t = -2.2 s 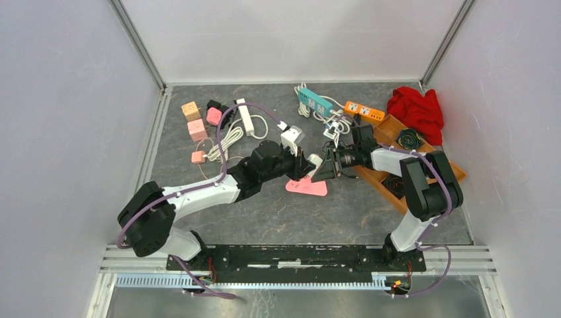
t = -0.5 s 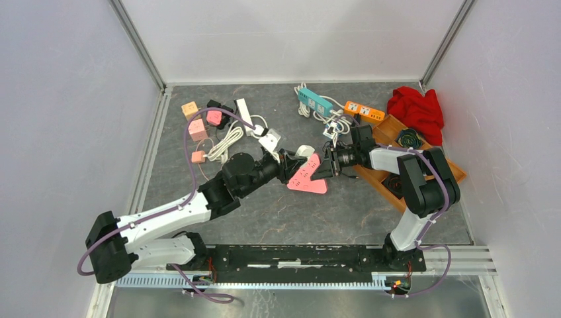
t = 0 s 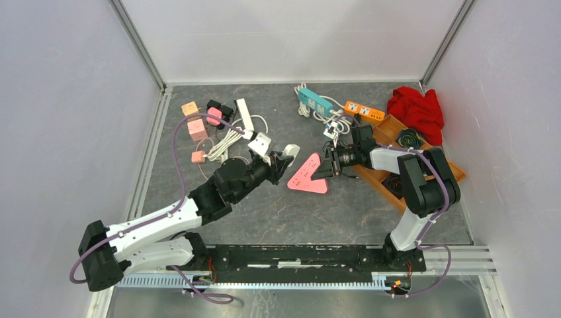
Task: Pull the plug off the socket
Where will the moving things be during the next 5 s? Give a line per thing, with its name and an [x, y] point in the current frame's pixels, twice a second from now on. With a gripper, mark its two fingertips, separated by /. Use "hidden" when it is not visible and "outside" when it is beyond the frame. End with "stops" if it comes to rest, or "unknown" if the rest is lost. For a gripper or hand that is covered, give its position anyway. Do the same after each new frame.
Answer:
white plug adapter: [290, 153] [280, 153] [270, 152] [256, 150] hidden hidden hidden hidden hidden hidden hidden
robot's left gripper: [289, 154]/[293, 156] [278, 153]/[282, 155] [268, 154]/[272, 155] [253, 153]/[257, 154] [240, 154]/[244, 154] [224, 158]/[227, 157] [213, 163]/[217, 161] [209, 170]/[212, 168] [206, 171]/[213, 167] [199, 173]/[219, 161] [212, 169]/[233, 156]

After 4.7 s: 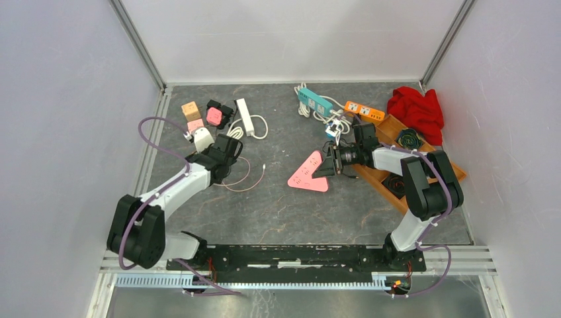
pink triangular socket: [309, 174] [309, 174] [309, 174] [309, 172] [310, 170] [311, 170] [311, 173] [312, 173] [301, 172] [288, 171] [276, 170]
robot's left gripper: [202, 172]/[222, 158] [221, 169]/[241, 158] [250, 169]/[267, 165] [275, 176]/[288, 179] [284, 178]/[295, 184] [290, 180]/[300, 186] [296, 181]/[304, 188] [301, 184]/[305, 187] [303, 185]/[305, 188] [289, 185]/[293, 188] [268, 184]/[273, 186]
robot's right gripper: [313, 175]/[314, 173] [313, 175]/[314, 173] [313, 175]/[314, 173] [313, 175]/[313, 173] [313, 174]/[313, 171] [314, 174]/[313, 171] [313, 176]/[312, 173] [314, 176]/[312, 173] [315, 178]/[312, 173] [318, 185]/[311, 170] [319, 188]/[312, 172]

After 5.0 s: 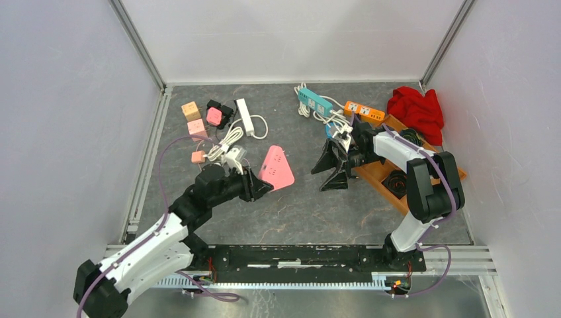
pink triangular socket: [275, 170] [252, 163] [220, 158] [193, 158] [184, 166] [181, 170] [180, 172] [180, 173] hidden hidden [185, 191]
robot's left gripper: [267, 184]/[273, 186] [247, 180]/[254, 180] [220, 173]/[226, 169] [200, 175]/[204, 169] [194, 183]/[198, 176] [193, 186]/[196, 179] [192, 186]/[195, 179] [191, 190]/[198, 172] [193, 200]/[201, 177] [193, 196]/[201, 173] [218, 178]/[228, 162]

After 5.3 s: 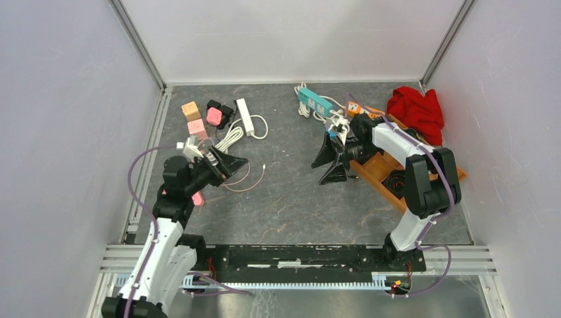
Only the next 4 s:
robot's left gripper: [237, 169]/[247, 161] [263, 164]/[279, 166] [220, 124]/[245, 130] [211, 129]/[237, 135] [208, 132]/[233, 138] [209, 133]/[234, 140] [210, 135]/[235, 142] [213, 136]/[238, 144] [216, 137]/[240, 145]
robot's right gripper: [319, 182]/[312, 166] [326, 154]/[337, 131] [351, 123]/[375, 99] [357, 119]/[385, 95] [358, 120]/[386, 96] stops

